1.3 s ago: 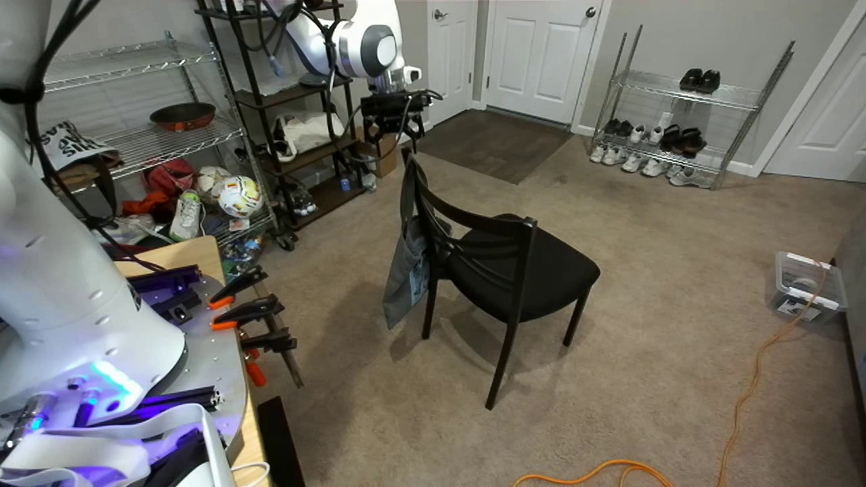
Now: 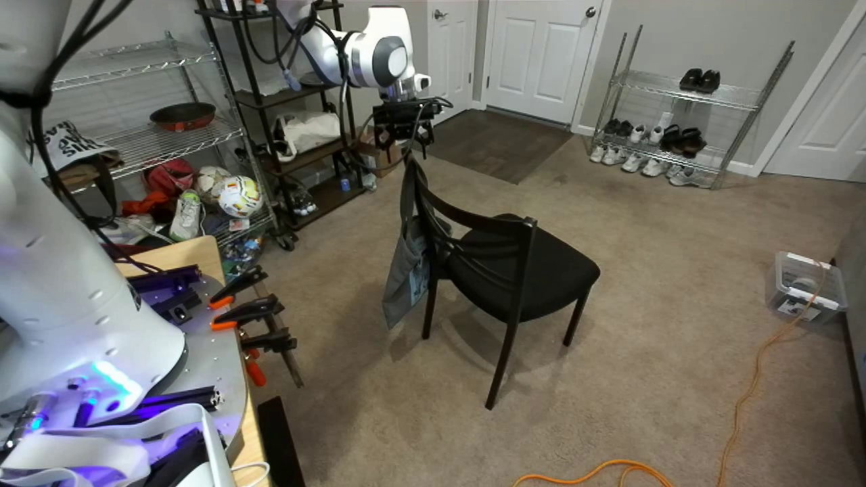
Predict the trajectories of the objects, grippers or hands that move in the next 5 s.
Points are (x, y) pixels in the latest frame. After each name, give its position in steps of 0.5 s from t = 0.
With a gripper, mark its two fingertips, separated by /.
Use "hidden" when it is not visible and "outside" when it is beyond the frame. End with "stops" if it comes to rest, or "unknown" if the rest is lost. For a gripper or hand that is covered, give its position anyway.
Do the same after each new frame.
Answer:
gray tote bag: (410, 254) (410, 254) (410, 254) (410, 254) (408, 242) (396, 233) (384, 224) (372, 214) (359, 234) (354, 231) (352, 229)
gripper: (423, 158)/(392, 162) (423, 157)/(394, 161) (417, 159)/(403, 162) (414, 159)/(410, 160) (413, 142)/(410, 143) (412, 119)/(409, 121) (388, 114)/(385, 115) (365, 116)/(362, 117) (346, 120)/(342, 121) (332, 114)/(329, 115) (334, 120)/(331, 120)

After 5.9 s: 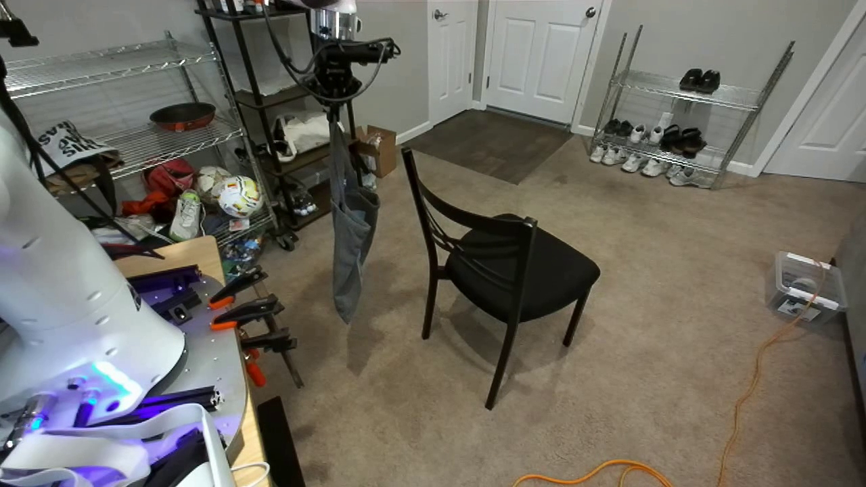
gray tote bag: (353, 227) (360, 262) (367, 298) (376, 314) (386, 330) (377, 340) (406, 373) (443, 375) (464, 352) (496, 357) (506, 344)
gripper: (335, 121)/(332, 121) (342, 146)/(338, 146) (346, 180)/(342, 180) (359, 214)/(354, 213) (366, 220)/(360, 220) (365, 222)/(360, 222) (405, 247)/(400, 246) (441, 252)/(435, 251) (491, 226)/(486, 225) (517, 239)/(511, 238) (535, 214)/(530, 213)

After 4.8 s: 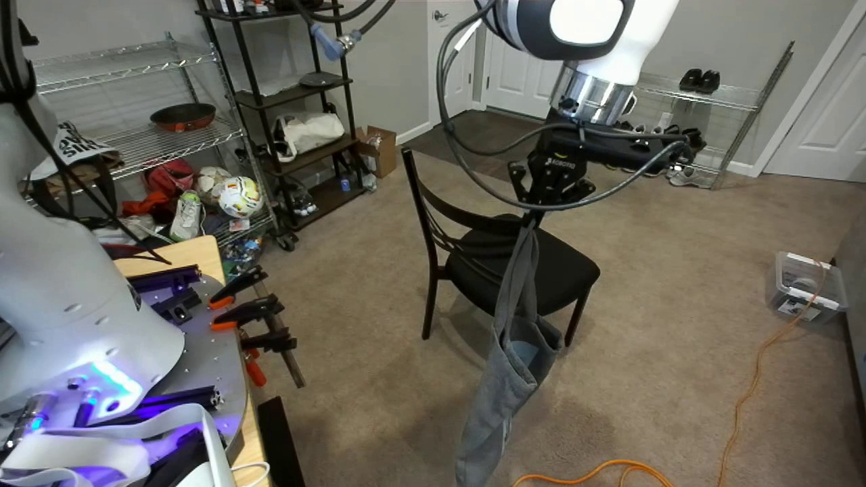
gray tote bag: (510, 369) (500, 312) (516, 329) (512, 321) (509, 314) (514, 318) (520, 323) (527, 320) (533, 335) stops
gripper: (531, 228)/(526, 227) (538, 198)/(532, 197) (545, 201)/(540, 200) (547, 197)/(542, 196) (549, 191)/(544, 190) (550, 200)/(545, 199) (556, 201)/(551, 200) (562, 194)/(556, 193) (570, 207)/(565, 206) (572, 194)/(566, 193) (570, 189)/(565, 188)

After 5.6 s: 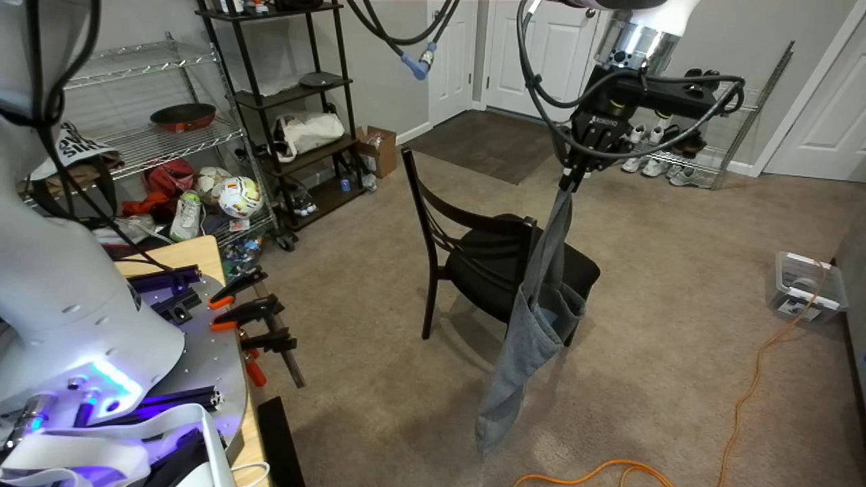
gray tote bag: (532, 327) (534, 315) (535, 303) (537, 293) (539, 298) (541, 304) (541, 303) (535, 287) (535, 293) stops
gripper: (570, 191)/(564, 190) (568, 193)/(563, 192) (562, 171)/(557, 171) (539, 158)/(535, 158) (548, 160)/(544, 160) (579, 183)/(575, 182) (566, 172)/(561, 172) (534, 152)/(530, 152) (557, 165)/(552, 165) (565, 177)/(560, 177) (530, 160)/(526, 160)

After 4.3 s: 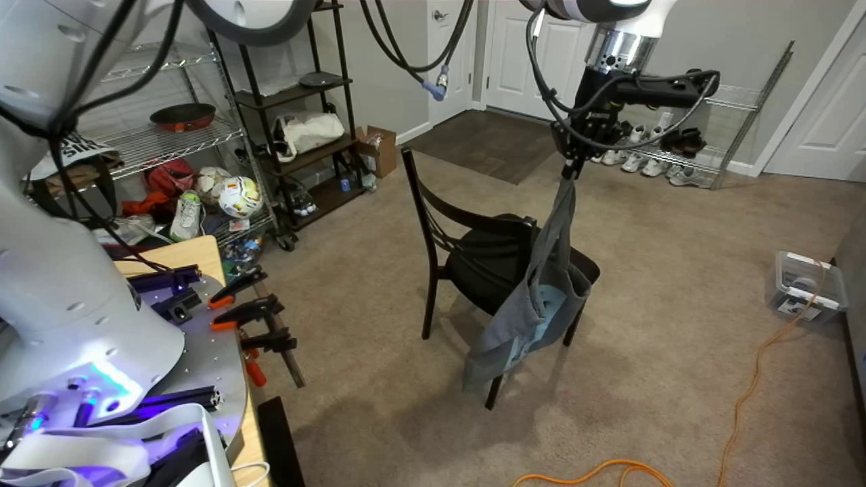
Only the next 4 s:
gray tote bag: (533, 304) (533, 296) (539, 297) (524, 307) (517, 298) (519, 289) (512, 304) (504, 318) (502, 318)
gripper: (572, 179)/(567, 179) (542, 165)/(538, 164) (529, 162)/(525, 162) (563, 184)/(559, 184) (539, 164)/(535, 164) (524, 162)/(520, 162) (504, 172)/(500, 172) (510, 172)/(491, 171) (513, 171)/(488, 169)

